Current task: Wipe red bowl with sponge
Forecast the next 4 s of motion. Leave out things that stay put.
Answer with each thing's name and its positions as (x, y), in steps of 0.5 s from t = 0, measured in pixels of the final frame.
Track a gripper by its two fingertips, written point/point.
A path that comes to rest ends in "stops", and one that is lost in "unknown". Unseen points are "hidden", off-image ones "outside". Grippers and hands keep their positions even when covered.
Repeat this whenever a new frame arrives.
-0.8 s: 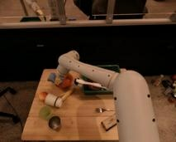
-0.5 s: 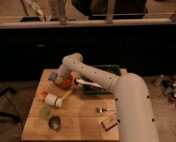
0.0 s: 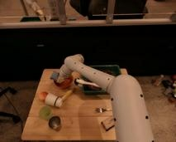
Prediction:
blue sponge: (55, 76) (57, 79) (61, 78) (57, 75) (55, 76) (59, 78) (60, 77) (57, 78) (55, 79)
robot's right gripper: (58, 78)/(58, 77) (59, 81)/(59, 80) (63, 81)/(63, 80) (63, 77)/(63, 76) (56, 78)/(57, 78) (61, 81)/(61, 80) (64, 78)/(64, 78) (61, 77)/(61, 76) (58, 81)/(58, 80)

